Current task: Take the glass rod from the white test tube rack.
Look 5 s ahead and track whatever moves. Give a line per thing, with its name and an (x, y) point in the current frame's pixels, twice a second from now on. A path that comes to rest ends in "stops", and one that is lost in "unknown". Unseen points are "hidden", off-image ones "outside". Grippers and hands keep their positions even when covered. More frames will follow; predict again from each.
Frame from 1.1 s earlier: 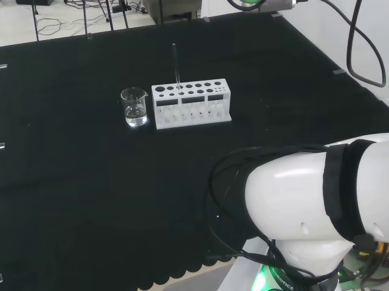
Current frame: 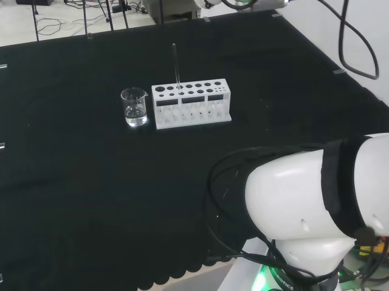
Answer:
robot's hand: outside outside outside outside outside (133, 1) (142, 1) (140, 24) (140, 38) (149, 43) (154, 54)

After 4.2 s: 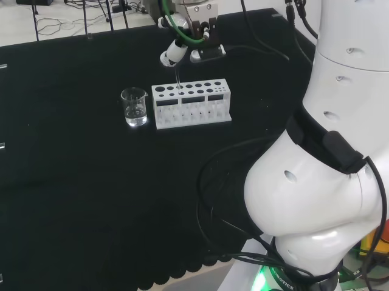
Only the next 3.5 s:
glass rod: (177, 81) (177, 81) (177, 81) (177, 81) (177, 81) (177, 71) (177, 53) (176, 39)
robot's hand: (141, 39) (153, 51) (154, 56) (157, 58) (151, 57) (159, 54) (163, 35) (154, 10)

